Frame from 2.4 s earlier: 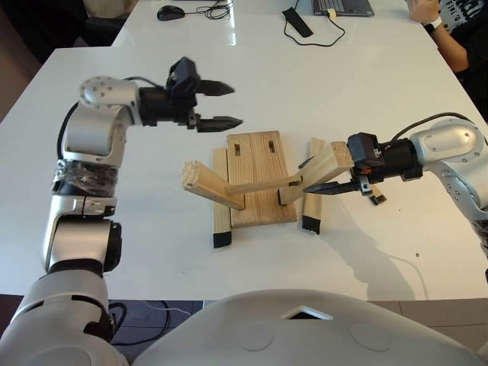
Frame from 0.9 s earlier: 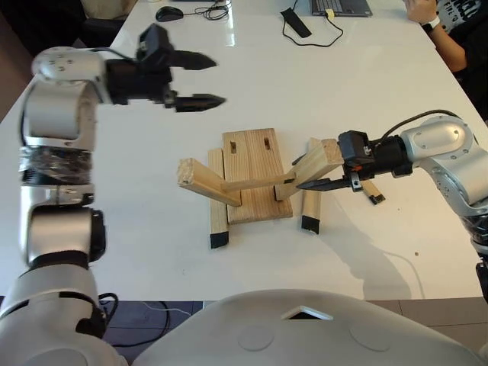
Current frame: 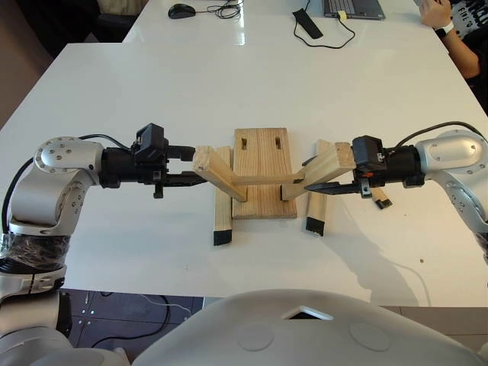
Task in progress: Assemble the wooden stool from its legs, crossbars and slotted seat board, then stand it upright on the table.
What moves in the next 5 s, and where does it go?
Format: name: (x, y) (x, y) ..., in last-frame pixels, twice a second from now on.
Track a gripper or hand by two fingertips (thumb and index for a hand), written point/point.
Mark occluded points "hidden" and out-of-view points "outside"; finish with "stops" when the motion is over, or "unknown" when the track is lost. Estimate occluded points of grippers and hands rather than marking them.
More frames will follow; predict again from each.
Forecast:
wooden seat board with two legs and crossbar attached: (268, 172) (268, 167) (268, 164) (264, 163) stops
left gripper: (213, 155)/(210, 179) (216, 158)/(215, 173) (218, 164)/(218, 170) (216, 178)/(219, 182) (216, 183)/(220, 185) (217, 177)/(221, 179) stops
right gripper: (302, 164)/(304, 188) (300, 156)/(303, 179) (298, 149)/(301, 171) (294, 149)/(297, 171) (305, 151)/(306, 175) (355, 109)/(344, 133) (402, 40)/(374, 59) outside outside outside (287, 47)/(263, 69)

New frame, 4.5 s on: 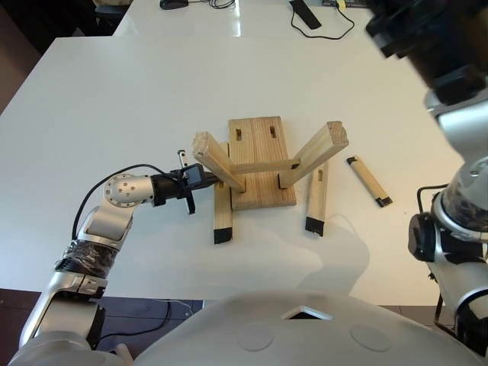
wooden seat board with two legs and crossbar attached: (265, 160) (263, 161) (266, 160) (269, 160) (267, 161) (271, 159) (278, 160) (285, 161) (273, 174) (265, 177) (264, 176)
slotted wooden leg with black tip: (223, 193) (221, 194) (223, 191) (215, 180) (185, 171) (201, 177) (201, 176) (201, 176) (190, 178) (163, 205) (157, 211)
slotted wooden leg with black tip: (317, 186) (316, 185) (318, 186) (324, 187) (351, 189) (361, 188) stops
short wooden crossbar with black ends: (370, 181) (367, 181) (370, 182) (371, 182) (373, 181) (379, 182) stops
left gripper: (219, 176)/(222, 178) (218, 177)/(221, 179) (219, 174)/(222, 177) (212, 166)/(214, 168) (185, 157)/(188, 159) (211, 155)/(214, 158) (223, 153)/(226, 156) (235, 152)/(238, 154) (269, 177)/(272, 179) (293, 181)/(296, 185) (269, 160)/(272, 163)
right gripper: outside (287, 47)/(263, 69) outside (330, 160)/(317, 173) (360, 161)/(344, 176) (338, 163)/(325, 184) (320, 187)/(310, 208) (302, 212)/(294, 232) (285, 220)/(277, 241) (305, 180)/(297, 198) (299, 197)/(291, 216)
human hand with wristwatch: outside (418, 2)/(414, 0) outside (423, 1)/(420, 0) (415, 3)/(411, 1) (424, 1)/(420, 0) (427, 1)/(423, 0) (429, 1)/(426, 0) (424, 1)/(420, 0) stops

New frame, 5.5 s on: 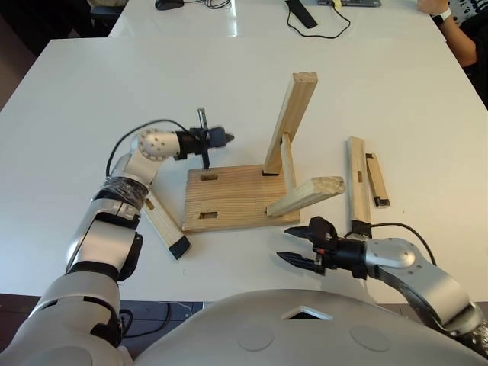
wooden seat board with two legs and crossbar attached: (263, 176) (259, 162) (266, 161) (273, 160) (280, 159) stops
short wooden crossbar with black ends: (377, 180) (377, 180) (378, 180) (379, 181) (379, 181) (380, 181) (385, 181) (396, 149) (346, 47) (283, 81) (279, 95)
left gripper: (232, 136)/(235, 138) (232, 153)/(235, 156) (224, 156)/(228, 158) (217, 158)/(220, 160) (196, 161)/(199, 162) (169, 161)/(173, 163) (176, 154)/(179, 156) (193, 119)/(197, 123) (252, 68)/(257, 80) (280, 95)/(287, 109) (282, 98)/(287, 115)
right gripper: (284, 231)/(276, 253) (298, 181)/(284, 194) (334, 174)/(317, 187) (371, 167)/(350, 179) (402, 172)/(379, 182) (398, 193)/(378, 198) (394, 194)/(377, 196) (409, 169)/(394, 171) (370, 84)/(357, 99) (322, 113)/(313, 137) (317, 122)/(310, 145)

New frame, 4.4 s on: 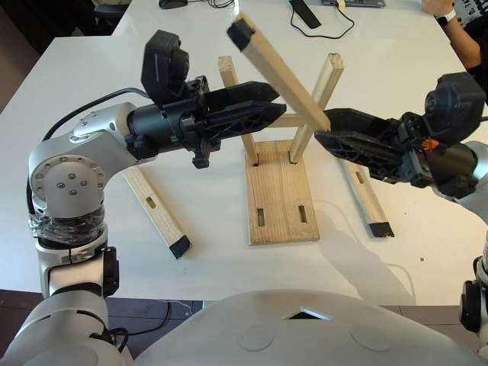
slotted wooden leg with black tip: (157, 211) (157, 211) (157, 211) (157, 211) (157, 211) (157, 211) (157, 211) (157, 211) (164, 208) (190, 201) (190, 201)
short wooden crossbar with black ends: (284, 79) (280, 92) (276, 105) (272, 119) (235, 120) (197, 122) (150, 152) (130, 179) (134, 185) (165, 171) (177, 169)
left gripper: (280, 94)/(287, 108) (282, 98)/(287, 114) (284, 101)/(287, 119) (286, 105)/(287, 125) (246, 110)/(248, 128) (205, 114)/(209, 130) (157, 146)/(161, 160) (135, 172)/(139, 185) (140, 179)/(143, 192) (171, 164)/(174, 178) (184, 163)/(184, 178)
right gripper: (323, 111)/(314, 135) (318, 120)/(310, 143) (313, 130)/(307, 152) (308, 139)/(303, 160) (312, 140)/(306, 159) (316, 140)/(310, 157) (359, 143)/(346, 156) (364, 147)/(351, 158) (357, 147)/(343, 159) (353, 145)/(340, 157) (348, 146)/(335, 160)

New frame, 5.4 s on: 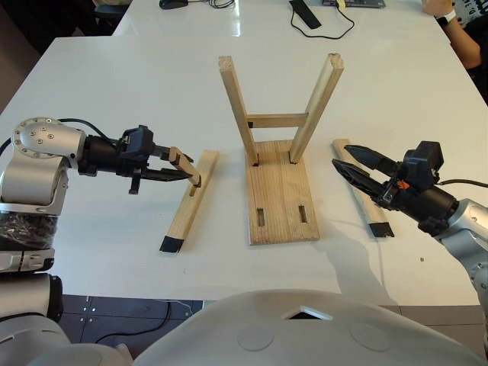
slotted wooden leg with black tip: (190, 201) (190, 201) (189, 201) (186, 202) (190, 199) (197, 194) (204, 189) (207, 184) (205, 179) stops
short wooden crossbar with black ends: (185, 167) (185, 174) (181, 173) (180, 180) (184, 177) (192, 171) (199, 165) (194, 161) (192, 157) (191, 156) (198, 154)
left gripper: (193, 161)/(192, 176) (193, 168)/(191, 183) (190, 168)/(187, 182) (189, 175)/(186, 189) (192, 172)/(191, 186) (198, 166)/(198, 179) (204, 159)/(206, 172) (203, 156)/(207, 178) (191, 111)/(201, 133) (202, 59)/(216, 72) (212, 112)/(224, 119)
right gripper: (344, 146)/(332, 160) (343, 146)/(331, 159) (342, 146)/(330, 160) (342, 146)/(330, 160) (341, 147)/(330, 161) (340, 148)/(329, 162) (339, 149)/(328, 163) (337, 153)/(326, 166) (336, 154)/(326, 168) (335, 155)/(324, 169) (332, 157)/(321, 171)

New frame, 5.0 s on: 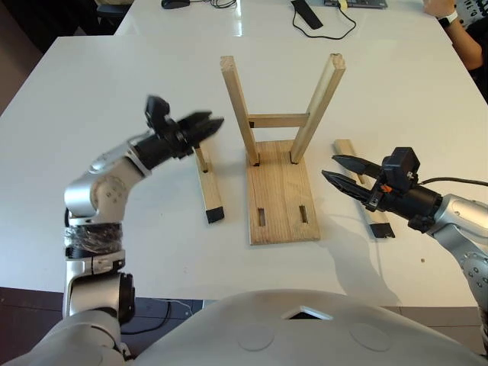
slotted wooden leg with black tip: (206, 177) (205, 177) (205, 177) (205, 177) (206, 177) (208, 174) (211, 170) (212, 169) (212, 168) (204, 156) (175, 42)
short wooden crossbar with black ends: (198, 154) (193, 154) (191, 155) (193, 154) (192, 154) (197, 151) (204, 148) (209, 146) (206, 144) (197, 133) (131, 24)
left gripper: (212, 112)/(224, 119) (193, 47)/(206, 53) (205, 52)/(220, 57) (212, 69)/(226, 76) (223, 156)/(233, 173) (218, 176)/(229, 196) (208, 175)/(221, 195) (205, 165)/(221, 185) (204, 168)/(220, 183) (194, 156)/(207, 166) (163, 26)/(183, 35)
right gripper: (332, 157)/(321, 171) (329, 159)/(318, 174) (329, 159)/(318, 174) (327, 161)/(317, 176) (330, 160)/(320, 174) (330, 161)/(320, 175) (330, 162)/(319, 176) (328, 162)/(316, 177) (325, 163)/(314, 178) (326, 160)/(315, 174) (347, 91)/(335, 110)

